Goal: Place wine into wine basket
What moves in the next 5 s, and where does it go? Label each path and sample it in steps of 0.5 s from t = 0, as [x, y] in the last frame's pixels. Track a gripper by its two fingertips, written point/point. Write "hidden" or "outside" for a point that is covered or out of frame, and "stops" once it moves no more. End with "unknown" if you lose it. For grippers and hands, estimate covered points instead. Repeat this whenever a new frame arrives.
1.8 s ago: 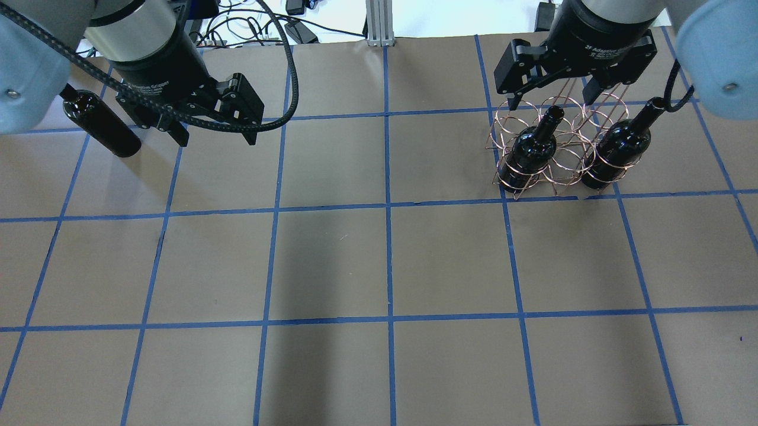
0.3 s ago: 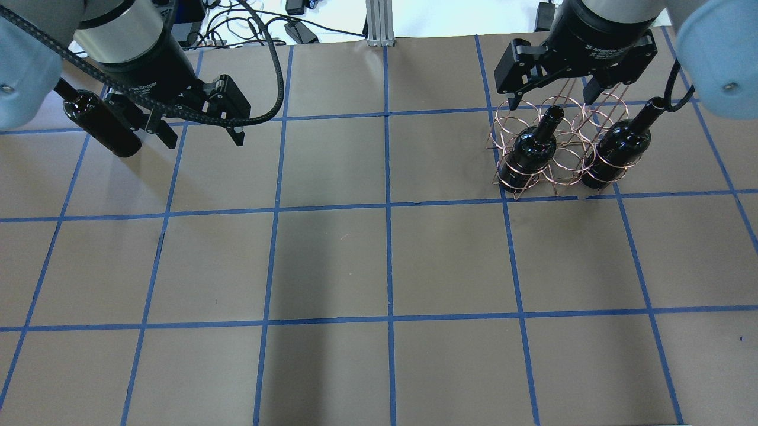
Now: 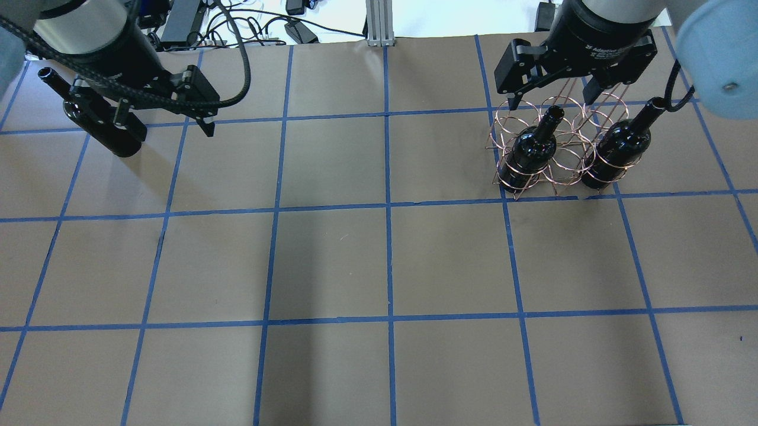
dark wine bottle: [97, 117] [97, 117] [97, 117] [97, 117] [97, 117] [97, 117] [97, 117] [97, 117] [100, 115] [117, 111] [146, 108]
robot's left gripper: [145, 136]/[207, 131] [69, 114]/[129, 107] [30, 86]/[86, 81] [14, 85]/[64, 82] [13, 89]/[60, 89] [36, 93]/[79, 91] [45, 95]/[86, 92] [61, 96]/[79, 94] [63, 92]/[78, 91] [76, 87]/[91, 85] [126, 79]/[142, 77]

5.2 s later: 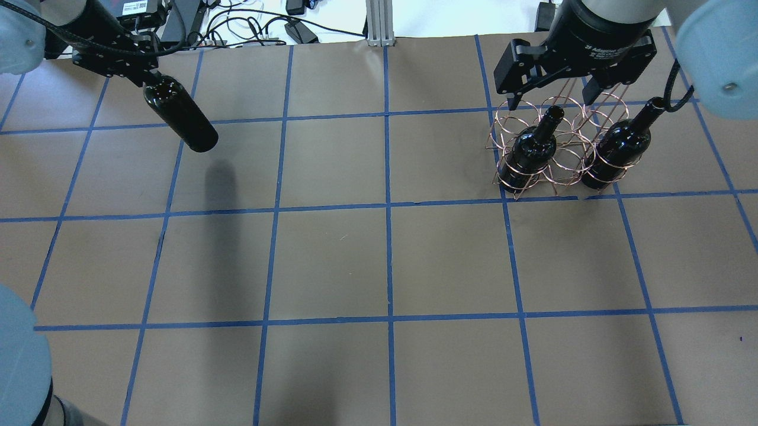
dark wine bottle: [176, 108] [244, 124] [301, 142] [308, 155] [315, 168] [322, 178] [325, 183] stops
robot's left gripper: [149, 83]/[165, 80] [221, 98]/[238, 95] [281, 121]/[298, 118] [298, 136]/[315, 134] [298, 149]/[315, 148] [306, 159]/[323, 158] [309, 163]/[327, 162] [311, 164]/[328, 164] [304, 166]/[334, 165] [277, 152]/[334, 148] [204, 109]/[267, 100]
robot's right gripper: [514, 103]/[584, 98] [514, 103]/[584, 98] [514, 103]/[584, 98] [514, 103]/[584, 98] [514, 103]/[584, 98] [514, 103]/[584, 98] [514, 103]/[584, 98] [514, 103]/[584, 98] [514, 103]/[584, 98] [515, 101]/[585, 96] [505, 78]/[574, 73]

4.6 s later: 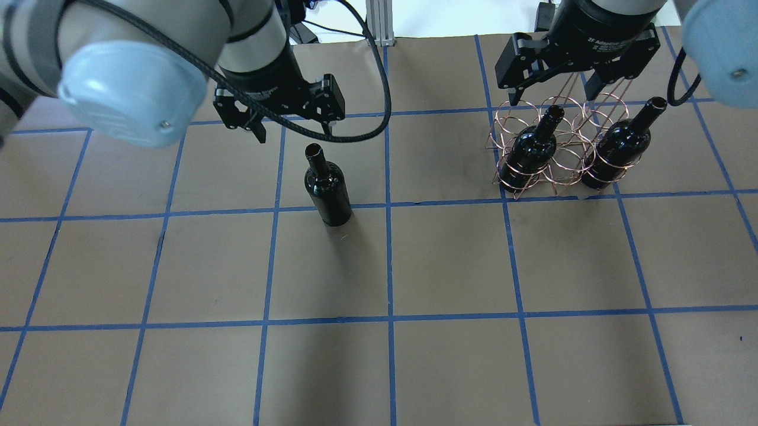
dark wine bottle: [327, 188] [327, 188] [327, 188] [327, 188] [327, 188] [327, 188] [327, 188] [329, 184] [345, 172] [429, 162] [525, 151]
robot's left gripper: [266, 139]/[326, 134] [175, 107]/[238, 98] [103, 118]/[168, 107] [59, 123]/[123, 117] [45, 130]/[109, 123] [46, 137]/[110, 129] [47, 139]/[111, 131] stops
robot's right gripper: [515, 98]/[586, 93] [491, 75]/[559, 71] [409, 85]/[470, 84] [327, 136]/[383, 136] [297, 158]/[349, 156] [302, 164]/[350, 161] [311, 164]/[343, 163] [318, 163]/[335, 162] [331, 144]/[349, 143] [414, 121]/[435, 119] [541, 107]/[564, 104]

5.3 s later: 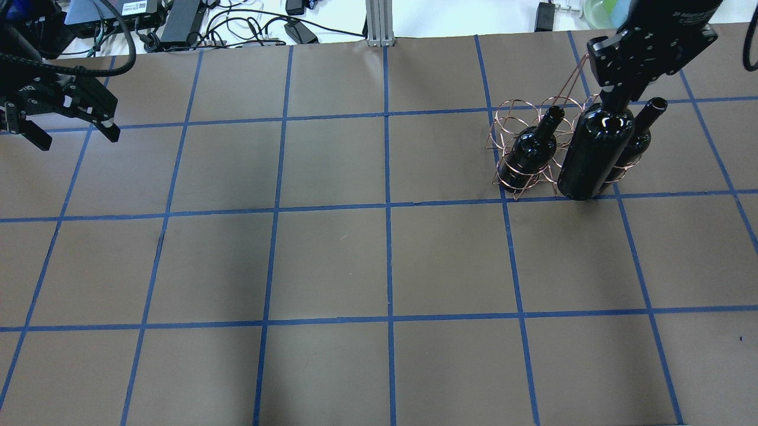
dark wine bottle: [597, 143] [613, 124] [604, 107] [593, 107] [587, 118] [583, 128] [577, 142] [577, 149] stops
robot's left gripper: [52, 144]/[115, 136] [51, 145]/[115, 137] [51, 145]/[114, 137] [53, 144]/[117, 137] [56, 143]/[119, 135] [61, 141]/[125, 135] [73, 138]/[137, 131] [123, 121]/[188, 112] [137, 122]/[202, 115] [139, 125]/[204, 118] [141, 131]/[205, 125]
robot's right gripper: [610, 98]/[633, 94] [630, 73]/[653, 69] [618, 60]/[640, 57] [609, 61]/[629, 57] [602, 72]/[621, 68] [593, 88]/[611, 84] [587, 102]/[605, 98] [582, 97]/[625, 87] [601, 85]/[664, 70] [609, 85]/[678, 68] [523, 95]/[590, 82]

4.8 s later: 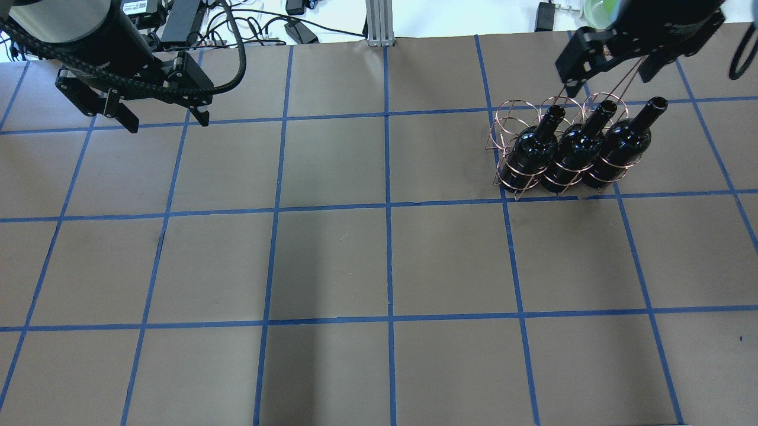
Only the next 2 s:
robot's right gripper: [568, 90]/[637, 75] [510, 101]/[576, 89] [515, 119]/[585, 116] stops

